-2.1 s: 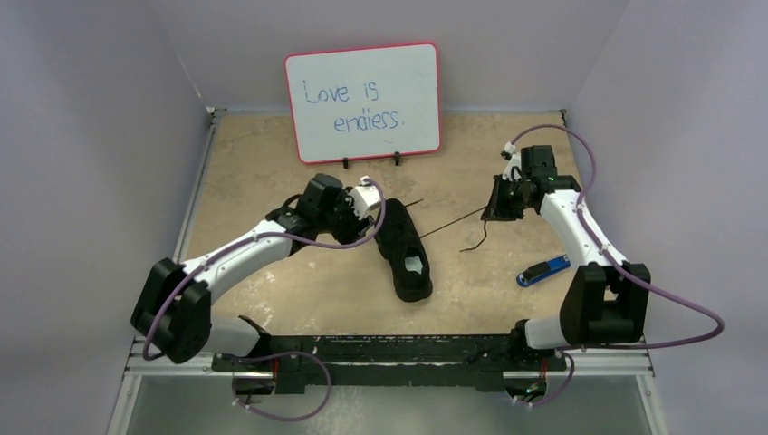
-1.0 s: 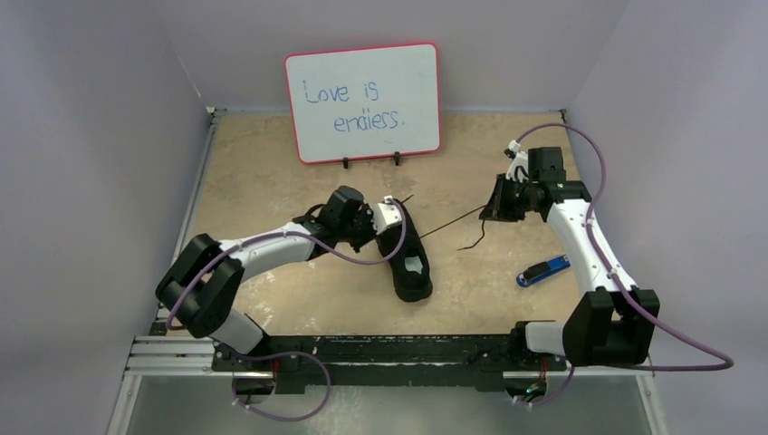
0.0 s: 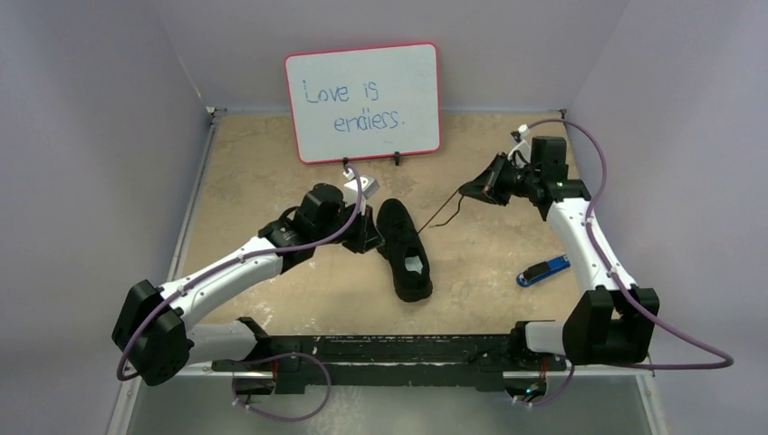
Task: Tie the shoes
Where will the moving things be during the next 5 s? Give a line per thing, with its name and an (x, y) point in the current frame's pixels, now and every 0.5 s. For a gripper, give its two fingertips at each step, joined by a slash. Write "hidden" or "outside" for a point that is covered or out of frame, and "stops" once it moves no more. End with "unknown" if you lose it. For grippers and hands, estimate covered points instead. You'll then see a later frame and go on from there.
black shoelace: (427, 224) (397, 222) (405, 223) (413, 244) (400, 221) (381, 234) (386, 215) (371, 248) (369, 256) stops
robot's left gripper: (383, 240)/(384, 241) (376, 246)/(377, 247) (373, 250)/(374, 251) (373, 252)/(374, 252) (377, 247)/(378, 248) (374, 252)/(375, 253) (372, 253)/(373, 254) (371, 254)/(371, 255) (372, 256)/(373, 256) (376, 253)/(377, 254) (376, 240)/(377, 241)
robot's right gripper: (461, 190)/(461, 190) (406, 176)/(406, 176) (420, 193)/(420, 193) (430, 249)/(430, 249) (399, 177)/(399, 177) (357, 206)/(357, 206) (374, 167)/(374, 167) (341, 242)/(341, 242) (341, 243)/(354, 247) (378, 231)/(399, 231) (366, 292)/(385, 276)

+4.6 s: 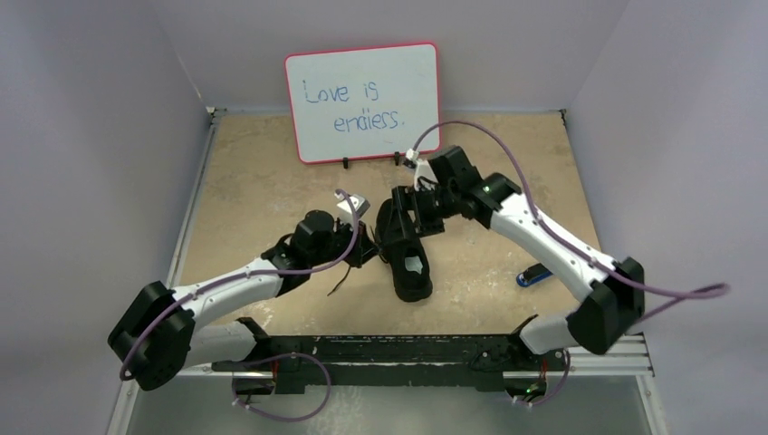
black shoelace: (366, 258) (368, 256) (370, 255) (370, 255) (370, 255) (370, 255) (387, 252) (407, 249) (419, 241) (432, 247) (433, 254)
robot's right gripper: (384, 241)/(406, 237) (348, 307)/(366, 287) (339, 320)/(336, 288) (338, 303)/(329, 280) (339, 297)/(337, 293) (345, 299)/(345, 299) (382, 289)/(382, 289) (430, 246)/(430, 246) (444, 214)/(444, 214) (471, 251)/(471, 251) (487, 262)/(487, 262)

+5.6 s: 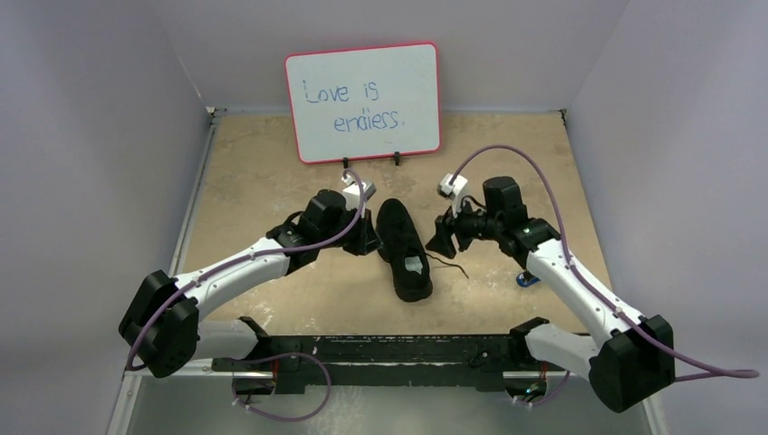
robot's left gripper: (382, 243)/(383, 244) (384, 243)/(385, 243) (385, 241)/(386, 241) (384, 241)/(385, 241) (380, 243)/(381, 244) (374, 262)/(375, 262) (360, 264)/(375, 267) (387, 240)/(400, 246) (400, 244)/(406, 247) stops
robot's right gripper: (428, 244)/(439, 228) (419, 253)/(420, 240) (416, 254)/(416, 248) (415, 247)/(415, 247) (424, 254)/(424, 254) (423, 250)/(423, 250) (423, 248)/(423, 248) (422, 250)/(422, 250) (421, 249)/(421, 249) (414, 248)/(414, 248) (410, 242)/(410, 242)

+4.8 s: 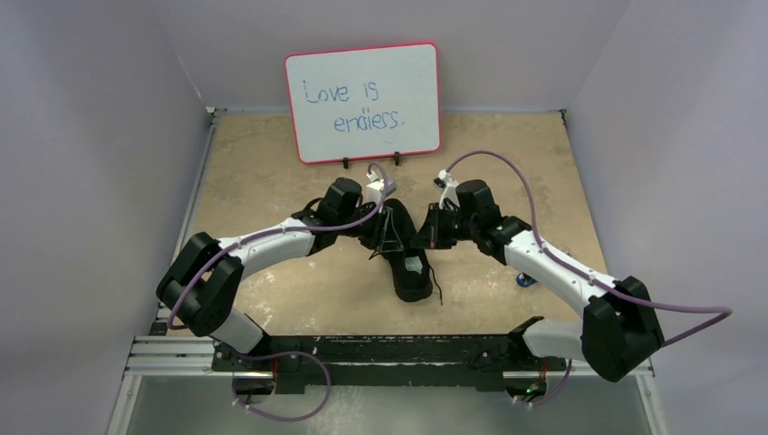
robot's left gripper: (398, 245)/(403, 247) (397, 241)/(398, 241) (401, 234)/(402, 235) (403, 233)/(404, 233) (404, 233)/(405, 233) (407, 234)/(408, 234) stops
robot's right gripper: (411, 243)/(411, 243) (409, 242)/(409, 242) (417, 237)/(427, 235) (408, 222)/(411, 223) (405, 231)/(405, 231) (402, 235)/(402, 235) (401, 235)/(406, 234) (427, 223)/(428, 223) (413, 228)/(416, 229) (411, 229)/(413, 230) (408, 233)/(410, 234)

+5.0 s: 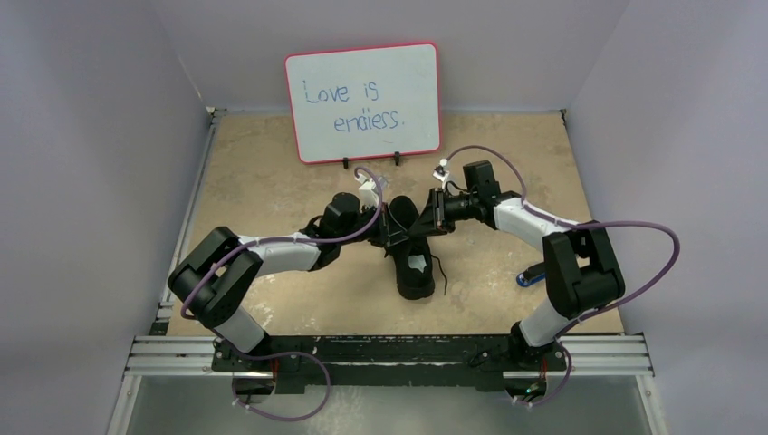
robot's left gripper: (410, 234)/(411, 235) (405, 234)/(410, 235) (382, 231)/(397, 236) (379, 237)/(389, 239) (380, 237)/(389, 240) (386, 215)/(395, 217) (396, 230)/(404, 236) (386, 241)/(389, 242) (394, 251)/(394, 251) (378, 275)/(379, 275) (377, 272)/(378, 272)
robot's right gripper: (408, 233)/(409, 234) (409, 233)/(409, 233) (411, 230)/(411, 230) (412, 229)/(412, 229) (413, 229)/(413, 229) (412, 227)/(412, 227) (413, 228)/(413, 228) (413, 225)/(413, 225) (429, 225)/(429, 225) (435, 221)/(435, 221) (450, 218)/(450, 218)

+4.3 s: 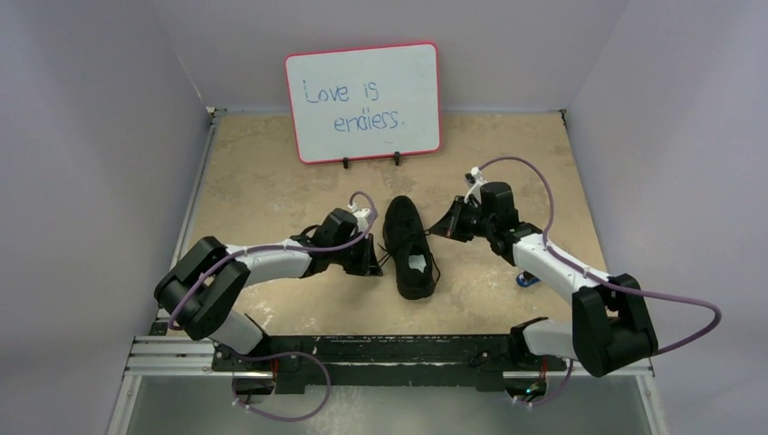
robot's right gripper: (431, 228)/(431, 228) (445, 218)/(445, 218) (458, 222)/(458, 222) (463, 218)/(470, 221) (432, 229)/(438, 236) (427, 223)/(436, 238) (410, 229)/(420, 246) (413, 220)/(422, 234) (415, 217)/(420, 226) (411, 214)/(418, 224) (407, 211)/(415, 218)

